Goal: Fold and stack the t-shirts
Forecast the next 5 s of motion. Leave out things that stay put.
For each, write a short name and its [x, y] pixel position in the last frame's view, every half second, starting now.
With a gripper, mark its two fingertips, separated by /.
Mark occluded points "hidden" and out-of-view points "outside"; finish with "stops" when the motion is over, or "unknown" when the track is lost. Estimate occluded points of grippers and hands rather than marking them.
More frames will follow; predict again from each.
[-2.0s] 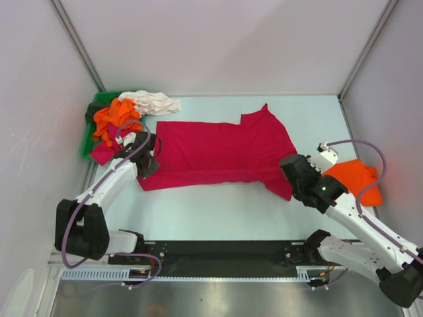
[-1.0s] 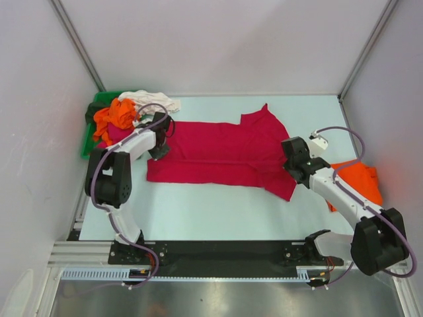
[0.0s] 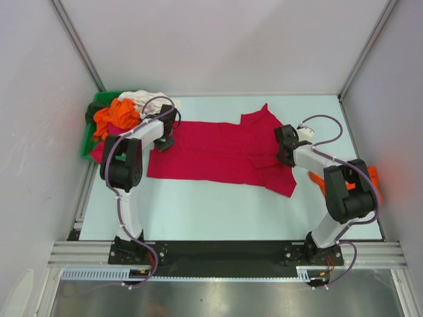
robot's left gripper: [162, 151]/[165, 150] [158, 141]/[164, 137] [172, 160]/[176, 158] [175, 164]/[180, 162] [175, 164]/[179, 162] [175, 164]/[179, 162] [175, 164]/[180, 162] [176, 165]/[180, 163] [176, 167]/[181, 165] [182, 163]/[187, 161] [185, 170]/[189, 168]
robot's right gripper: [285, 158]/[289, 161] [270, 144]/[279, 148] [263, 165]/[263, 165] [256, 168]/[256, 168] [258, 158]/[258, 158] [266, 141]/[266, 141] [261, 144]/[267, 146] [261, 163]/[264, 164] [262, 161]/[263, 162] [262, 157]/[264, 158] [264, 144]/[266, 145]

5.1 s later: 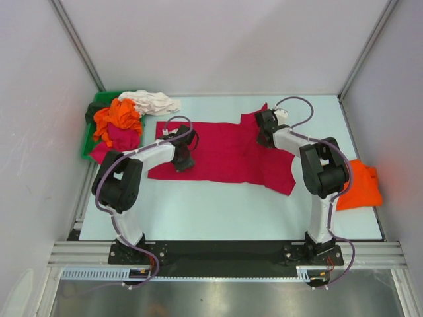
crimson t-shirt: [224, 151] [224, 151] [224, 151] [224, 151] [224, 151] [224, 151] [224, 151] [225, 156] [226, 168] [227, 176] [227, 178]
robot's left gripper: [185, 170]/[189, 168] [183, 169]/[188, 167] [178, 133]/[183, 131] [175, 148]/[180, 146] [176, 151]/[180, 149] [177, 154]/[181, 153] [177, 155]/[181, 153] [178, 160]/[181, 159] [179, 172]/[183, 170] [173, 190]/[177, 188] [173, 193]/[177, 192]
robot's right gripper: [264, 142]/[265, 142] [260, 135]/[265, 137] [263, 96]/[271, 99] [264, 102]/[270, 105] [266, 117]/[271, 119] [261, 131]/[267, 133] [265, 151]/[268, 152] [266, 156]/[268, 157] [264, 172]/[267, 174] [281, 186]/[285, 188] [283, 186]/[288, 188]

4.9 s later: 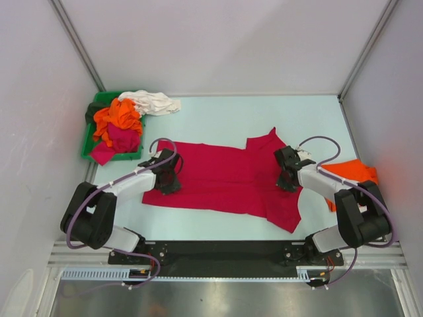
robot's left gripper: [173, 192]/[177, 191] [172, 195]/[177, 193] [173, 194]/[178, 192] [173, 194]/[178, 192] [173, 193]/[179, 191] [172, 183]/[179, 181] [169, 166]/[181, 162] [174, 151]/[186, 148] [177, 156]/[188, 152] [179, 152]/[188, 149] [178, 151]/[188, 147]
robot's right gripper: [283, 187]/[288, 189] [284, 186]/[289, 188] [286, 183]/[290, 186] [285, 181]/[290, 183] [278, 170]/[284, 172] [287, 174]/[287, 174] [282, 175]/[282, 175] [272, 145]/[272, 145] [266, 144]/[266, 144] [265, 140]/[265, 140] [263, 133]/[263, 133]

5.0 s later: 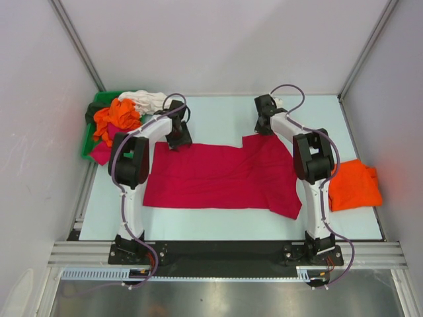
robot's left gripper: [178, 151]/[188, 147] [178, 149]/[187, 146] [177, 145]/[187, 140] [172, 139]/[185, 133] [170, 148]/[183, 142] [169, 150]/[182, 144] [167, 150]/[180, 144] [156, 144]/[167, 138] [155, 139]/[163, 135] [156, 142]/[161, 139] [157, 142]/[157, 142]
robot's right gripper: [263, 133]/[263, 133] [261, 128]/[261, 128] [258, 122]/[258, 122] [270, 115]/[274, 116] [278, 126]/[282, 128] [271, 128]/[278, 130] [274, 127]/[274, 127] stops

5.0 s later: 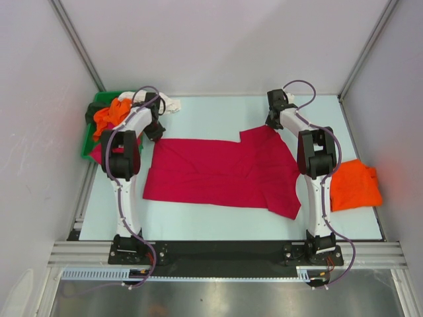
crimson t-shirt: [226, 172] [226, 171] [226, 171] [226, 171] [226, 174] [226, 181] [226, 185] stops
robot's left gripper: [157, 142]/[157, 142] [158, 138]/[158, 138] [158, 136]/[158, 136] [156, 139]/[156, 139] [151, 148]/[151, 148] [148, 154]/[148, 154] [145, 166]/[145, 166] [144, 172]/[144, 172] [145, 177]/[145, 177] [141, 181]/[149, 177] [153, 173]/[161, 170]
robot's right gripper: [273, 127]/[273, 127] [273, 128]/[273, 128] [277, 119]/[277, 119] [282, 123]/[282, 123] [286, 128]/[286, 128] [292, 150]/[292, 150] [296, 164]/[296, 164] [299, 175]/[299, 175] [298, 184]/[298, 184] [294, 187]/[301, 190] [279, 171]/[284, 174]

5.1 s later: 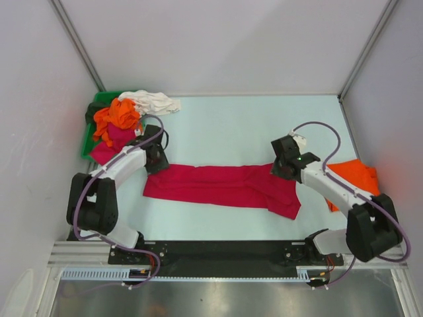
robot's left gripper: [157, 173]/[165, 170] [165, 168]/[172, 165] [154, 173]/[159, 171] [156, 168]/[163, 165] [164, 183]/[169, 181] [166, 184]/[171, 182] stops
robot's right gripper: [275, 172]/[280, 173] [267, 171]/[270, 172] [264, 168]/[267, 169] [248, 172]/[251, 172] [256, 167]/[259, 168] [264, 169]/[267, 170] [261, 177]/[263, 177] [259, 188]/[262, 189] [262, 204]/[264, 205] [264, 178]/[267, 178] [262, 183]/[265, 183]

